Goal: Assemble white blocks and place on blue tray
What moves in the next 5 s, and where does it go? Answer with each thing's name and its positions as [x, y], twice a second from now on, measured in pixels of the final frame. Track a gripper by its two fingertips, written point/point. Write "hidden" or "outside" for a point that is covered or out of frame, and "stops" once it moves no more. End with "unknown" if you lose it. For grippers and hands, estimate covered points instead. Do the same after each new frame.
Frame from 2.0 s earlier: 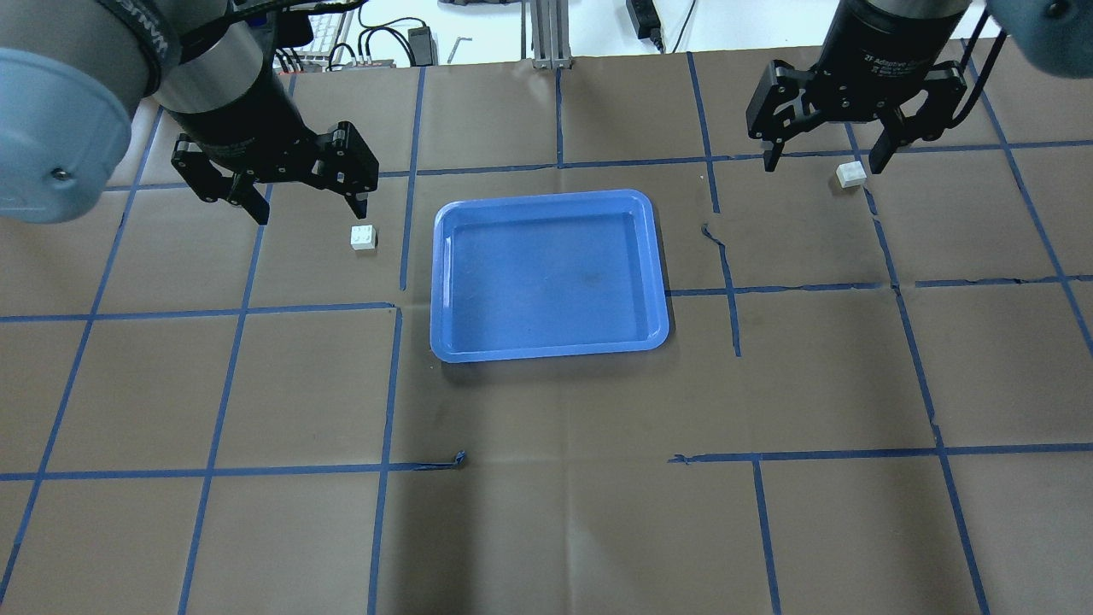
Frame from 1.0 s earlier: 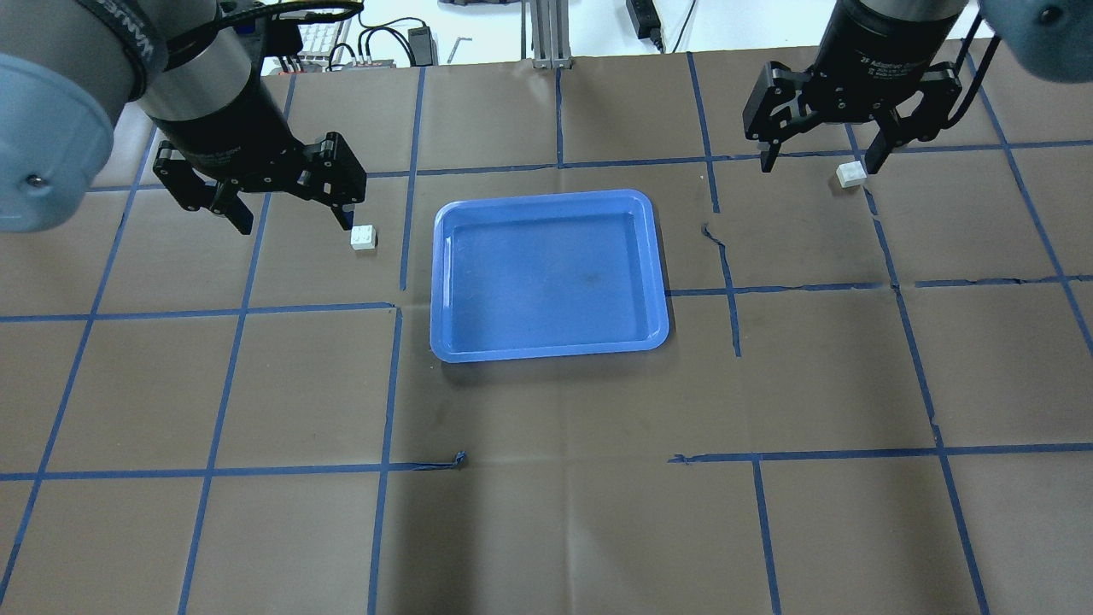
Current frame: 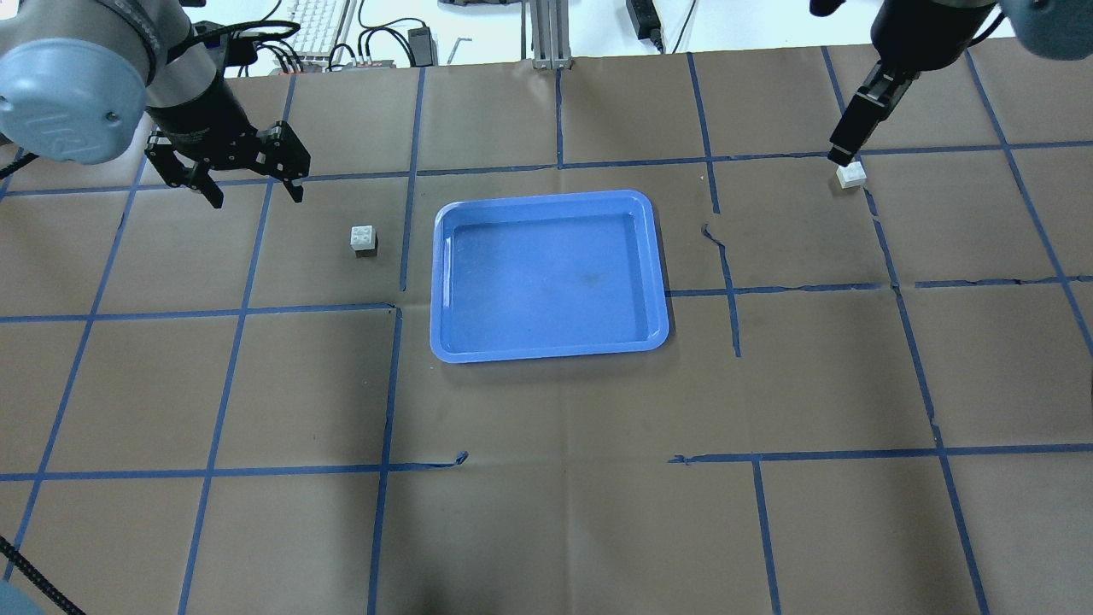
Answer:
white block: [364, 239] [364, 239] [364, 239] [364, 239] [362, 238] [359, 234] [399, 231] hidden hidden hidden [538, 282]
white block: [850, 174] [850, 174] [850, 174] [850, 174] [850, 174] [850, 174] [850, 174] [851, 168] [854, 158] [861, 140] [835, 166]
robot's left gripper: [225, 203]/[299, 197] [271, 216]/[333, 212] [313, 234]/[369, 229] [339, 239]/[389, 236] [357, 241]/[384, 239] [362, 234]/[383, 237] [423, 230]/[438, 243] [506, 251]/[510, 272] [537, 269]/[538, 289] [549, 272]/[549, 302] [544, 247]/[543, 299]
robot's right gripper: [837, 158]/[879, 108] [912, 122]/[906, 64] [937, 78]/[919, 26] [918, 113]/[899, 66] [878, 163]/[858, 119] [863, 183]/[843, 140] [861, 184]/[844, 148] [855, 177]/[846, 160] [864, 157]/[857, 140] [865, 142]/[859, 124] [841, 173]/[836, 154]

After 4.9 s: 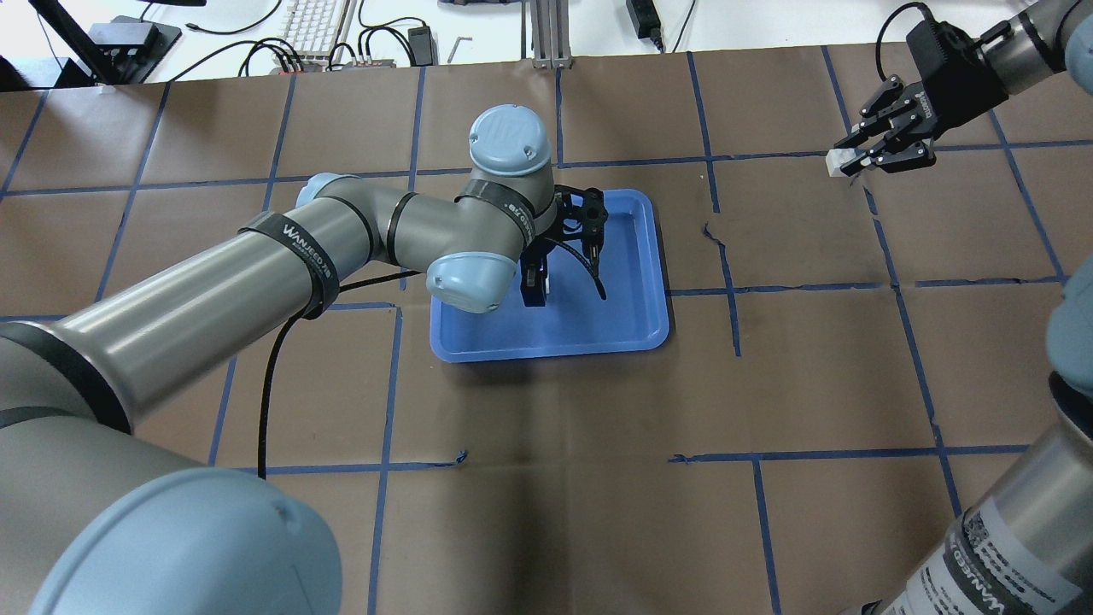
white block: [840, 162] [798, 189] [681, 204] [579, 229] [564, 250] [567, 265] [564, 273] [560, 277] stops
robot's left gripper: [546, 250]/[545, 301] [486, 222]/[489, 279] [386, 218]/[399, 285] [309, 223]/[352, 283] [252, 224]/[333, 252] [236, 234]/[331, 222] [233, 229]/[328, 205] [219, 218]/[315, 206] stops
robot's right gripper: [845, 169]/[839, 150] [800, 198]/[798, 178] [683, 214]/[686, 194] [575, 237]/[579, 216] [562, 262]/[564, 241] [567, 278]/[568, 257] [564, 281]/[565, 261] [560, 286]/[561, 266] stops

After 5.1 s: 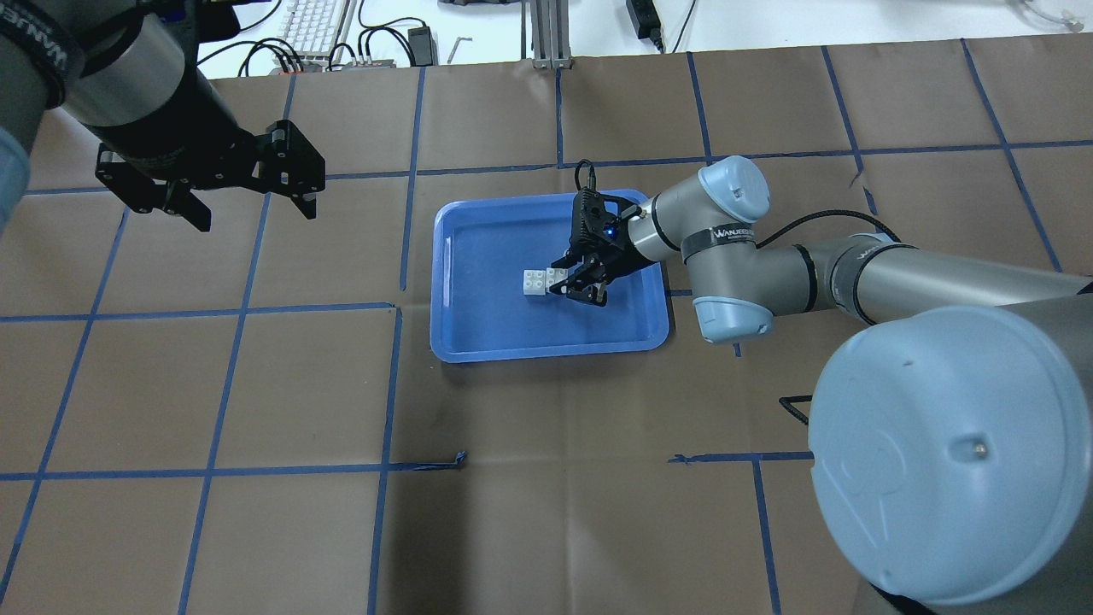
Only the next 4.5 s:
robot's right gripper: [556, 289]/[557, 269] [556, 288]/[557, 268] [556, 289]/[557, 267] [551, 293]/[553, 267] [552, 294]/[559, 243] [553, 247]/[579, 203] [611, 210]/[656, 175] [698, 154]/[766, 128] [769, 138]/[855, 123] [773, 154]/[868, 147]

